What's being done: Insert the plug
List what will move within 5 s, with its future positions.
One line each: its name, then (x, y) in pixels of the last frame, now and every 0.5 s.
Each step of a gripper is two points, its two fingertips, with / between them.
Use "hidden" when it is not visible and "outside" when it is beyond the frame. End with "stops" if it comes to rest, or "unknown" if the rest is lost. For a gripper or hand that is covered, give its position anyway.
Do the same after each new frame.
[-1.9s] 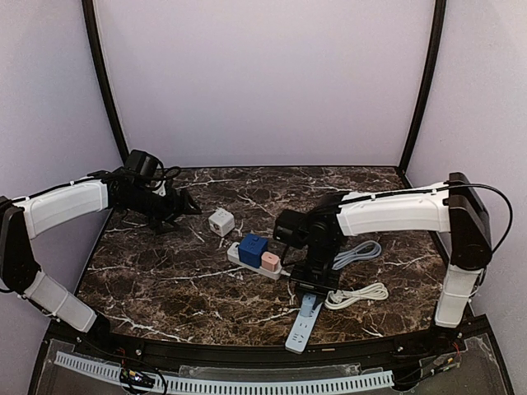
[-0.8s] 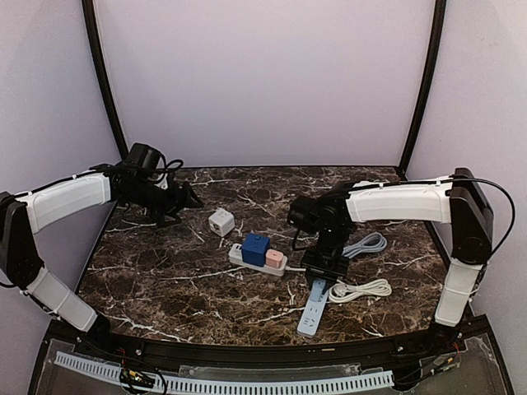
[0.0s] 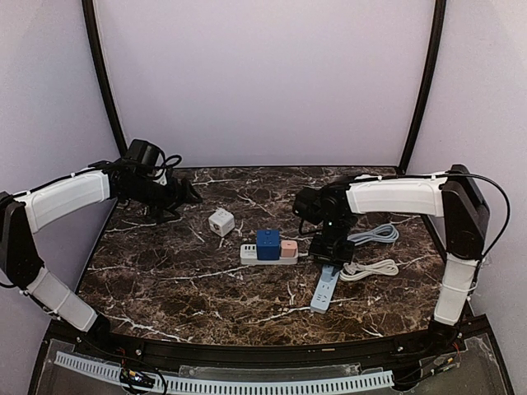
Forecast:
robot's left gripper: (180, 216)/(201, 201) (180, 216)/(201, 200) (179, 215)/(200, 200) (179, 214)/(200, 199) (168, 213)/(193, 197) (148, 204)/(175, 195) (153, 205)/(179, 200) (187, 210)/(210, 210) (202, 214)/(223, 220) (213, 218)/(232, 225) (220, 222)/(231, 228)
robot's right gripper: (325, 272)/(333, 274) (326, 273)/(334, 276) (326, 273)/(334, 276) (324, 267)/(348, 275) (323, 245)/(356, 257) (330, 208)/(365, 221) (333, 195)/(369, 207) (330, 192)/(366, 203) (333, 196)/(369, 207) (336, 202)/(372, 214) (342, 208)/(378, 221)

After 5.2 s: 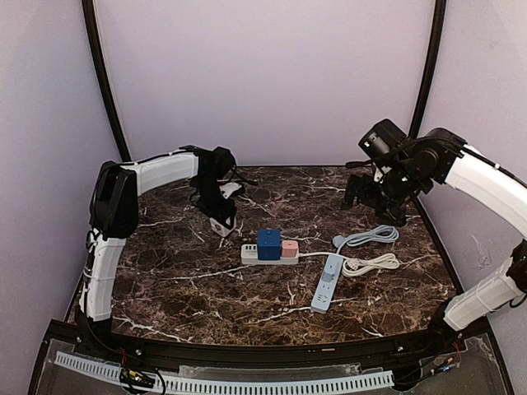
white cube plug adapter: (222, 223) (226, 207) (223, 194) (221, 180) (219, 169) (209, 186) (186, 227) (193, 254) (211, 267) (217, 270) (217, 269)
robot's left gripper: (219, 220)/(230, 227) (219, 204)/(229, 211) (218, 205)/(226, 215) (220, 181)/(225, 181) (216, 174)/(221, 162) (213, 186)/(222, 170) (174, 230)/(191, 227) (183, 254)/(201, 256) (206, 266)/(223, 269) (207, 270)/(235, 273) (193, 270)/(223, 274)
robot's right gripper: (343, 207)/(378, 221) (337, 187)/(372, 201) (325, 170)/(359, 181) (317, 161)/(350, 173) (296, 156)/(327, 168) (262, 172)/(296, 166) (269, 184)/(302, 172) (273, 194)/(305, 180) (295, 207)/(326, 193) (291, 217)/(321, 200) (286, 221)/(315, 203)

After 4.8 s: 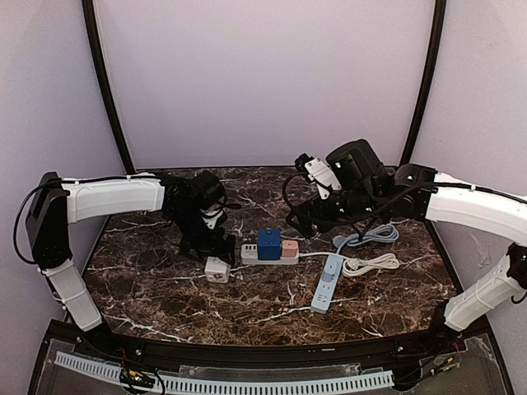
white cube plug adapter: (217, 269) (217, 269) (217, 269) (218, 269) (219, 262) (223, 244) (232, 240) (241, 237) (247, 238) (250, 236) (251, 235)
robot's left gripper: (203, 261)/(234, 264) (184, 256)/(216, 260) (187, 272)/(217, 286) (201, 263)/(233, 276) (209, 263)/(225, 269) (207, 233)/(224, 241) (217, 224)/(233, 228) (234, 231)/(250, 228) (237, 232)/(252, 225) (239, 231)/(253, 223) (241, 229)/(255, 220)
robot's right gripper: (287, 220)/(317, 202) (286, 221)/(315, 203) (291, 223)/(319, 205) (301, 218)/(329, 200) (297, 222)/(326, 204) (297, 227)/(322, 202) (286, 233)/(301, 198) (263, 242)/(272, 202) (253, 248)/(258, 205) (252, 251)/(255, 212) (251, 249)/(253, 224)

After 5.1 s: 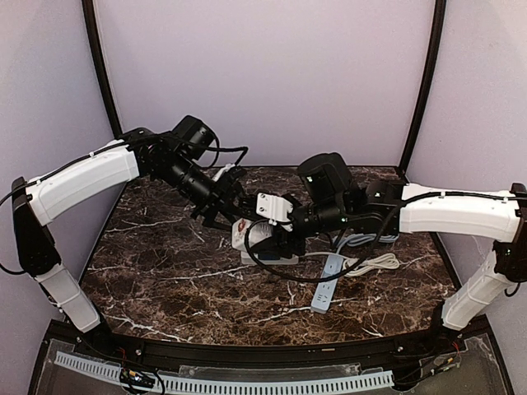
white cube plug adapter: (251, 235) (251, 228) (251, 226) (250, 226) (248, 228) (236, 236) (220, 244) (218, 242) (218, 239) (216, 239) (213, 239)
robot's left gripper: (241, 229)/(256, 219) (238, 222)/(260, 203) (240, 225)/(259, 210) (244, 227)/(259, 217) (245, 226)/(260, 217) (228, 233)/(245, 228) (212, 241)/(229, 240) (211, 238)/(227, 239) (213, 235)/(228, 237) (211, 235)/(226, 237) (207, 234)/(223, 236)
robot's right gripper: (251, 249)/(254, 224) (250, 243)/(256, 219) (251, 239)/(258, 217) (248, 236)/(255, 215) (248, 238)/(258, 213) (278, 234)/(296, 205) (310, 233)/(335, 217) (318, 249)/(344, 240) (316, 269)/(333, 253) (324, 281)/(332, 259) (328, 275)/(332, 263)

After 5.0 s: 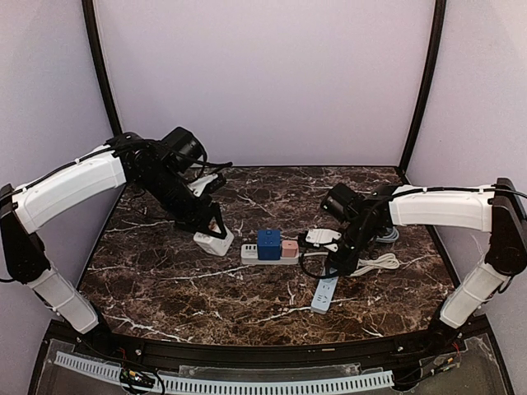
white cube plug adapter: (213, 239) (211, 239) (210, 240) (210, 241) (217, 246) (228, 252) (245, 252) (251, 255) (248, 262) (251, 273) (260, 279)
light blue power strip: (327, 284) (320, 281) (306, 279) (288, 285) (283, 288) stops
small light blue charger: (330, 273) (324, 269) (311, 267) (292, 271) (287, 276) stops
robot's left gripper: (208, 234)/(223, 236) (205, 235)/(221, 237) (204, 236)/(220, 238) (204, 236)/(219, 239) (207, 239)/(221, 243) (224, 248)/(232, 249) (236, 239)/(246, 239) (244, 248)/(258, 256) (244, 254)/(257, 265) (248, 264)/(260, 276) (258, 272)/(269, 284)
robot's right gripper: (328, 275)/(332, 263) (321, 269)/(328, 259) (308, 266)/(317, 258) (288, 270)/(299, 264) (274, 278)/(292, 269) (275, 264)/(299, 253) (311, 250)/(339, 240) (327, 236)/(357, 226) (329, 232)/(360, 223) (329, 231)/(361, 223) (330, 234)/(362, 227)

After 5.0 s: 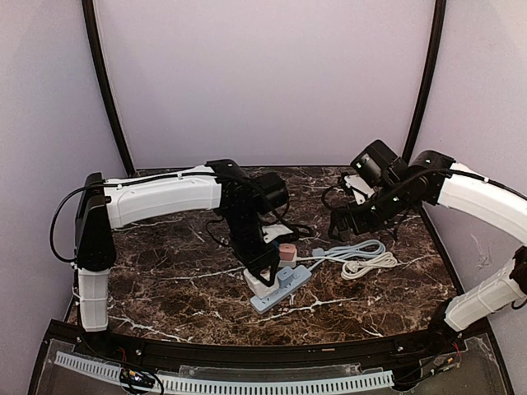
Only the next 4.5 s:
robot's left gripper: (259, 273)/(270, 285) (257, 284)/(268, 296) (259, 281)/(270, 293) (259, 280)/(270, 292) (257, 278)/(267, 290) (251, 275)/(262, 288) (261, 276)/(272, 287) (260, 283)/(270, 291) stops
robot's right gripper: (330, 235)/(362, 227) (333, 236)/(365, 229) (337, 237)/(368, 230) (338, 240)/(370, 233) (340, 241)/(372, 234) (341, 244)/(373, 238) stops

